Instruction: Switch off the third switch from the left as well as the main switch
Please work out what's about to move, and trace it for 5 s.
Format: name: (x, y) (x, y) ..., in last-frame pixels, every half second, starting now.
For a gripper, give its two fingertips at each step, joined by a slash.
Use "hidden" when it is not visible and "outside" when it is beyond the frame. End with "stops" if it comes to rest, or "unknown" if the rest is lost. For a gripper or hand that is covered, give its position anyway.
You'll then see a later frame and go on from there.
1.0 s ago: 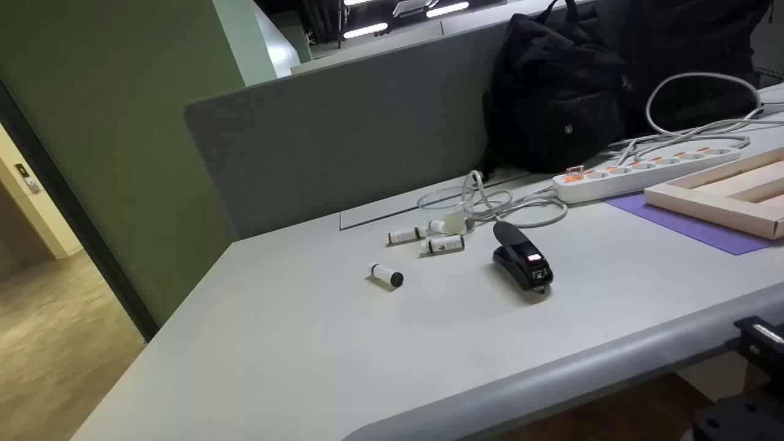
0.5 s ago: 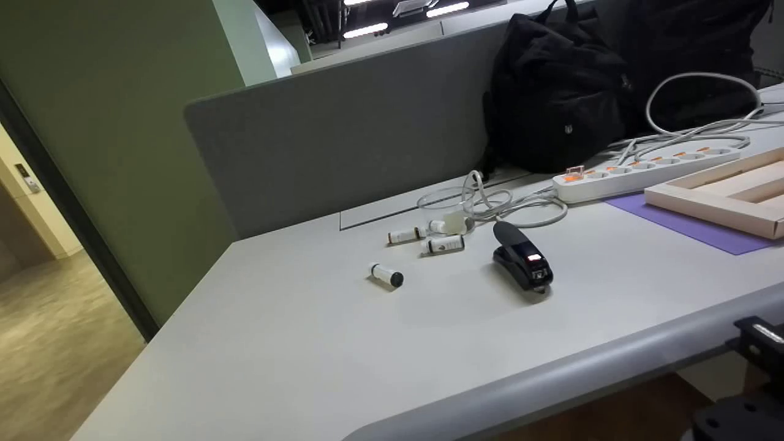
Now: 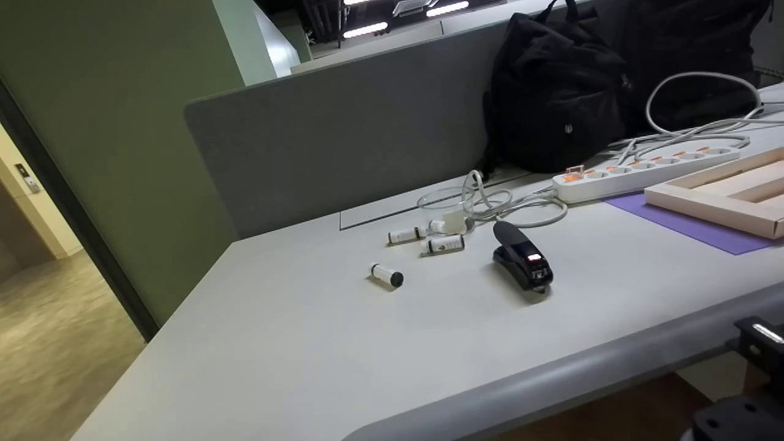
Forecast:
black robot gripper: outside (584, 17)/(647, 5) (577, 32)/(638, 19) (586, 77)/(632, 66) (609, 128)/(632, 122) (621, 153)/(627, 151) (616, 159)/(621, 158) (612, 165)/(616, 164) (609, 168)/(614, 167) (601, 164)/(607, 163) (584, 150)/(596, 147)

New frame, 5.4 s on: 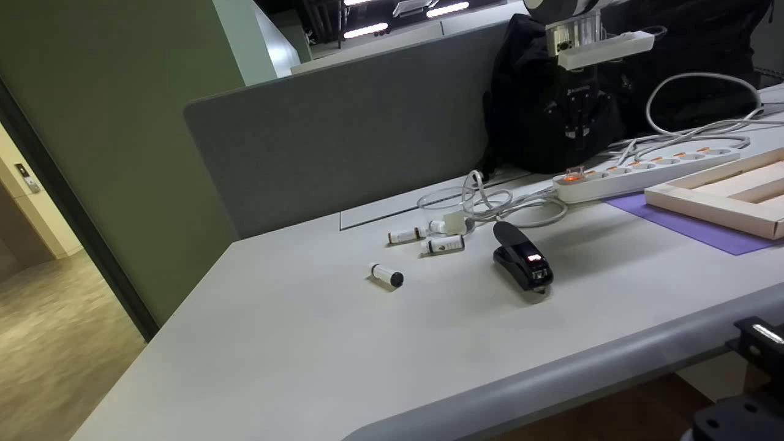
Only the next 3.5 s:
black robot gripper: (571, 138)/(587, 135) (575, 148)/(590, 145) (573, 162)/(585, 160) (570, 177)/(577, 175) (569, 179)/(576, 178) (565, 174)/(572, 172) (555, 136)/(566, 132) (546, 105)/(561, 100)

